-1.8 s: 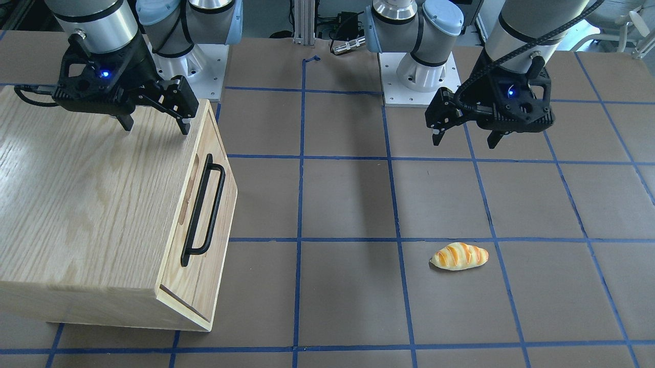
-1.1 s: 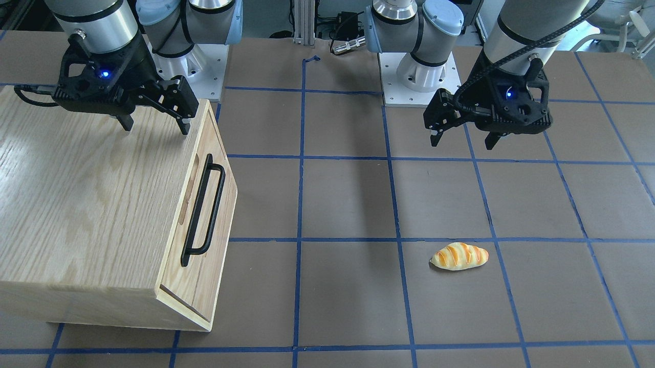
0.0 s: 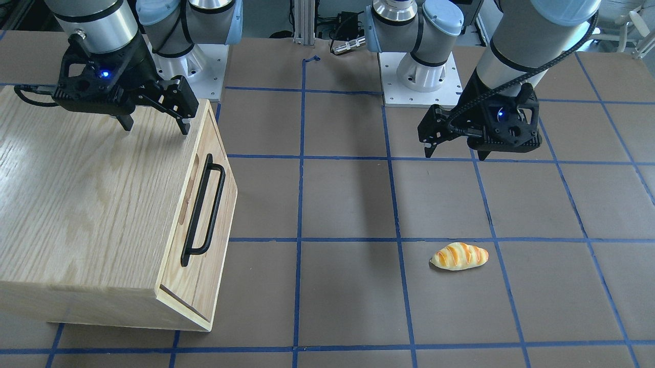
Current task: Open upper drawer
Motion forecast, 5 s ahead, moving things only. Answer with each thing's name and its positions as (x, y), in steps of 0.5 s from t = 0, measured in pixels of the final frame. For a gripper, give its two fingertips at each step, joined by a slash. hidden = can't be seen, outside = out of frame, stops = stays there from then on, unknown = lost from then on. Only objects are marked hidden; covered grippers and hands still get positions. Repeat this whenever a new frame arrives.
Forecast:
robot's left gripper: (477, 156)/(429, 154) (441, 177)/(392, 175) (384, 210)/(335, 203) (327, 212)/(278, 205) (296, 211)/(246, 208) (273, 210)/(223, 208) (263, 207)/(213, 204) (262, 209)/(213, 207) (263, 212)/(215, 210) (269, 216)/(220, 215) (277, 219)/(228, 220)

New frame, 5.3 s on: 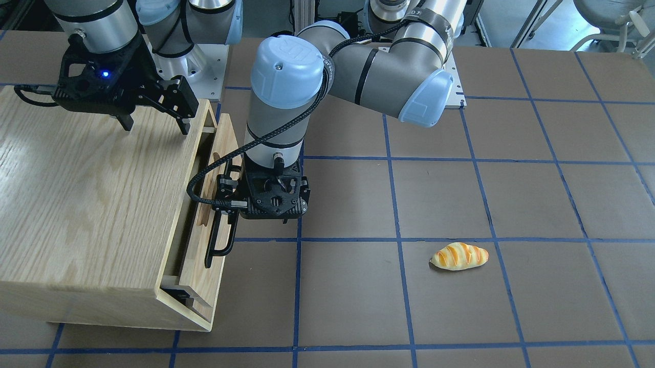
wooden drawer with black handle: (138, 212) (147, 212) (159, 212) (173, 212) (187, 213) (204, 213) (214, 213) (224, 214) (232, 214) (238, 214) (238, 214)
robot's left gripper: (282, 219)/(233, 221) (290, 216)/(242, 218) (302, 215)/(254, 219) (316, 221)/(268, 226) (328, 225)/(280, 231) (342, 228)/(294, 236) (352, 228)/(305, 237) (360, 229)/(313, 239) (372, 229)/(326, 240) (378, 222)/(332, 233) (398, 212)/(350, 223)

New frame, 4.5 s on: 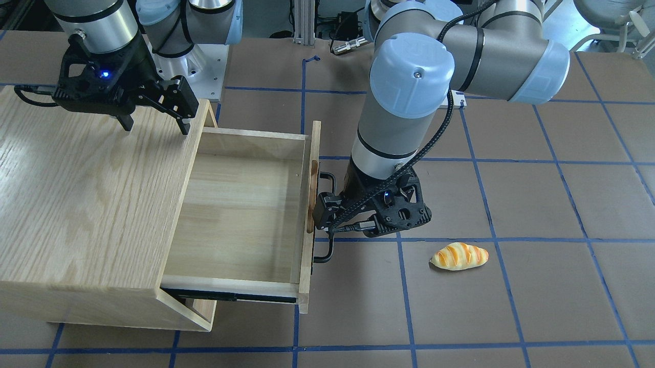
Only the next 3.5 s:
robot's left gripper: (378, 222)/(332, 234) (396, 212)/(348, 223) (470, 195)/(416, 198) (506, 177)/(453, 181) (510, 168)/(458, 167) (497, 164)/(447, 164) (493, 160)/(444, 159) (492, 155)/(442, 153)

